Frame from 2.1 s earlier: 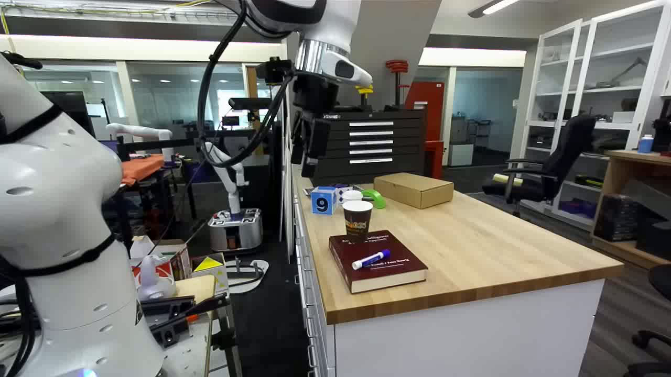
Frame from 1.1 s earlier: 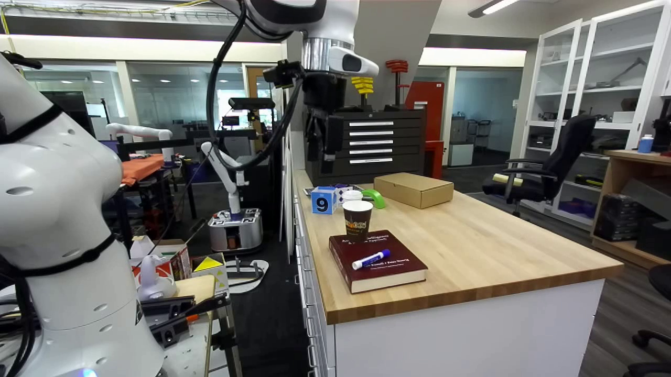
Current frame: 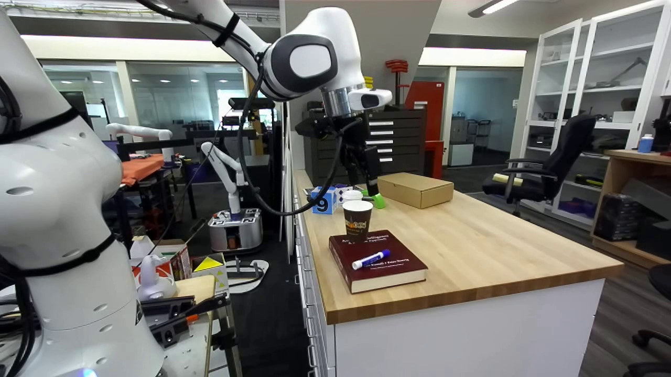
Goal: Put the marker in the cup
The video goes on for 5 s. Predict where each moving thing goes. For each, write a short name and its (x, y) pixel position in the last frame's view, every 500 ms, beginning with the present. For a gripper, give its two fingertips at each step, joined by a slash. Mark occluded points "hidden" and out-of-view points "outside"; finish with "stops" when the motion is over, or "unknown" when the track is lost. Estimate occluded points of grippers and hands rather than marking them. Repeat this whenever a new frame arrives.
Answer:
gripper: (374, 193)/(356, 185) (376, 213)/(358, 204) (376, 219)/(358, 209) (376, 221)/(357, 212) (376, 227)/(355, 219) (377, 239)/(356, 229) (375, 254)/(354, 243) (375, 261)/(351, 250) (374, 265)/(351, 254) (368, 265)/(357, 260) (367, 264)/(361, 262)

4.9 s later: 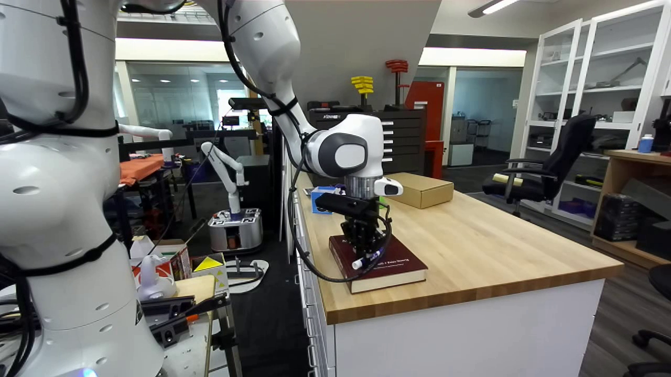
blue and white marker: (369, 259) (370, 252) (369, 233) (366, 211) (359, 197) (353, 193) (352, 194) (354, 198) (355, 207) (358, 218) (358, 218)
gripper: (366, 264)/(361, 262) (370, 258)/(364, 256) (370, 238)/(364, 237) (365, 216)/(359, 216) (357, 198)/(350, 199) (353, 194)/(346, 195) (354, 196)/(348, 197) (356, 197)/(349, 199) (358, 206)/(351, 206) (366, 201)/(348, 203) (374, 191)/(344, 193)

